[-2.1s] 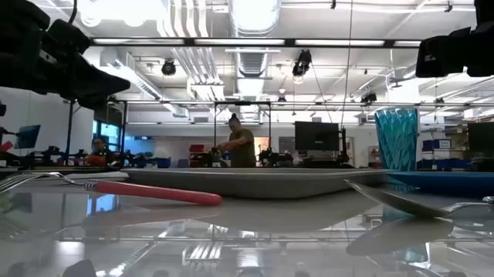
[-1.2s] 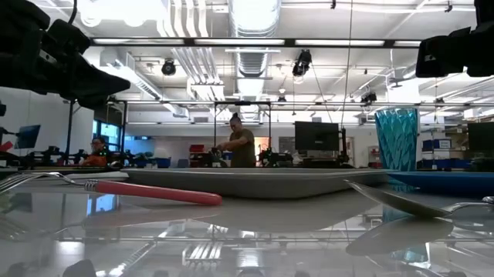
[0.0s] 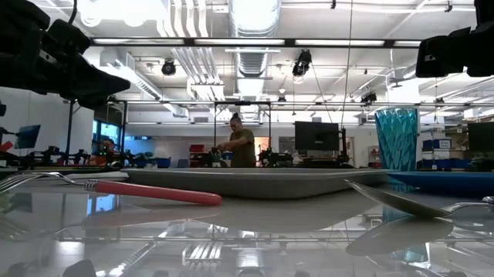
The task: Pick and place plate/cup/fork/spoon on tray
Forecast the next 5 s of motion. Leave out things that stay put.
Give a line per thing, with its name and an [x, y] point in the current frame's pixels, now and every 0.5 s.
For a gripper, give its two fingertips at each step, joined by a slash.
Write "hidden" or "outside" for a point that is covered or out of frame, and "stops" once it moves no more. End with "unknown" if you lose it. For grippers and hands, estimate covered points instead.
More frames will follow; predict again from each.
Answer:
robot's left gripper: [125, 87]/[125, 87] [125, 87]/[125, 87] [127, 56]/[127, 56] [122, 25]/[122, 25] [116, 10]/[116, 10] stops
robot's right gripper: [405, 80]/[405, 80] [405, 80]/[405, 80] [391, 70]/[391, 70] [380, 44]/[380, 45] [372, 25]/[372, 26] [370, 9]/[369, 9] [336, 22]/[336, 22] [385, 91]/[385, 91] [455, 133]/[455, 133] [439, 159]/[443, 160] [424, 180]/[436, 177]

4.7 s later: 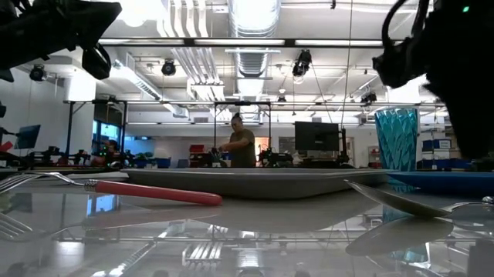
blue plate: [468, 182] [468, 182] [468, 182] [467, 172] [467, 155] [470, 119] [466, 157] [473, 183] [475, 187] stops
robot's right gripper: [432, 176]/[439, 174] [419, 191]/[433, 185] [424, 208]/[435, 200] [435, 201]/[437, 200] [448, 154]/[449, 153] [446, 79]/[446, 79] [409, 46]/[409, 47] [432, 90]/[432, 91] [411, 145]/[426, 153] [375, 157]/[410, 167] [407, 190]/[437, 176]

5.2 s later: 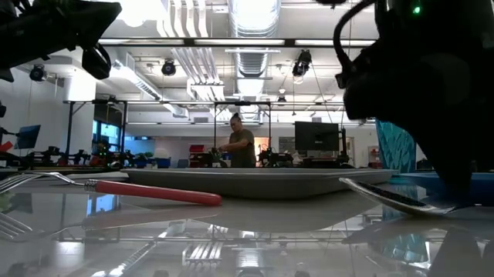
blue plate: [475, 187] [475, 187] [475, 182] [470, 157] [442, 119] [392, 83] [324, 97] [291, 125] [285, 144] [284, 163] [284, 171]
robot's right gripper: [421, 203]/[448, 182] [425, 222]/[448, 198] [443, 210]/[444, 209] [440, 159]/[440, 159] [388, 106]/[388, 106] [332, 27]/[332, 27] [277, 62]/[277, 62] [261, 119]/[261, 119] [254, 141]/[255, 140] [262, 157]/[264, 151] [265, 163]/[268, 154]

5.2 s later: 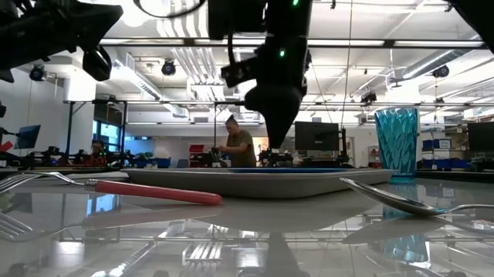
spoon with yellow handle: [448, 206] [448, 206] [448, 206] [448, 206] [448, 206] [446, 207] [413, 164] [359, 93] [281, 107] [249, 145] [248, 167]
robot's left gripper: [121, 13]/[121, 13] [123, 16]/[123, 16] [122, 16]/[122, 16] [123, 17]/[123, 17] [128, 24]/[128, 24] stops
robot's right gripper: [263, 155]/[266, 147] [269, 128]/[269, 122] [330, 108]/[328, 105] [433, 107]/[410, 123] outside/[463, 226] [473, 244]/[466, 240] [460, 169]/[455, 170] [309, 113]/[310, 116] [252, 127]/[254, 128] [227, 156]/[230, 157] [228, 177]/[231, 177]

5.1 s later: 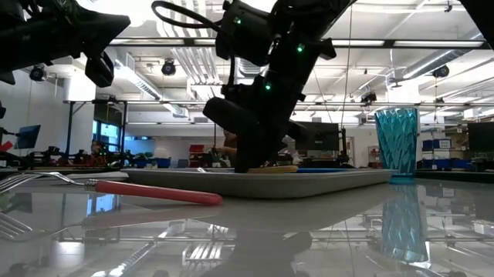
fork with red handle: [110, 189] [110, 189] [110, 189] [110, 189] [110, 189] [110, 189] [110, 189] [122, 140] [188, 58] hidden hidden
robot's left gripper: [128, 23]/[128, 23] [128, 23]/[128, 23] [128, 23]/[128, 23] [128, 23]/[128, 23] [128, 23]/[128, 23] [128, 23]/[128, 23] [128, 23]/[128, 23] [128, 24]/[128, 24] [134, 25]/[134, 25] outside outside
robot's right gripper: [228, 177]/[231, 177] [226, 177]/[233, 177] [220, 164]/[232, 165] [184, 121]/[193, 125] [149, 114]/[159, 118] [77, 131]/[98, 131] [85, 207]/[98, 198] [99, 188]/[102, 187] [156, 70]/[157, 73] outside outside

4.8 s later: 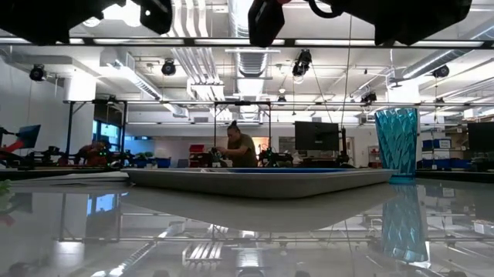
fork with red handle: hidden hidden hidden [260, 2] hidden hidden [222, 44] [223, 43] [222, 45] [223, 49] [220, 53]
robot's left gripper: outside outside outside outside outside [203, 6]/[203, 6] [201, 15]/[201, 15] [201, 15]/[201, 15] [201, 15]/[201, 15] [201, 15]/[201, 15] [195, 22]/[198, 12]
robot's right gripper: outside outside outside outside outside [225, 4]/[231, 21] [208, 31]/[219, 35] [201, 52]/[215, 50] [209, 54]/[213, 53] [212, 55]/[214, 55] [211, 63]/[211, 63]

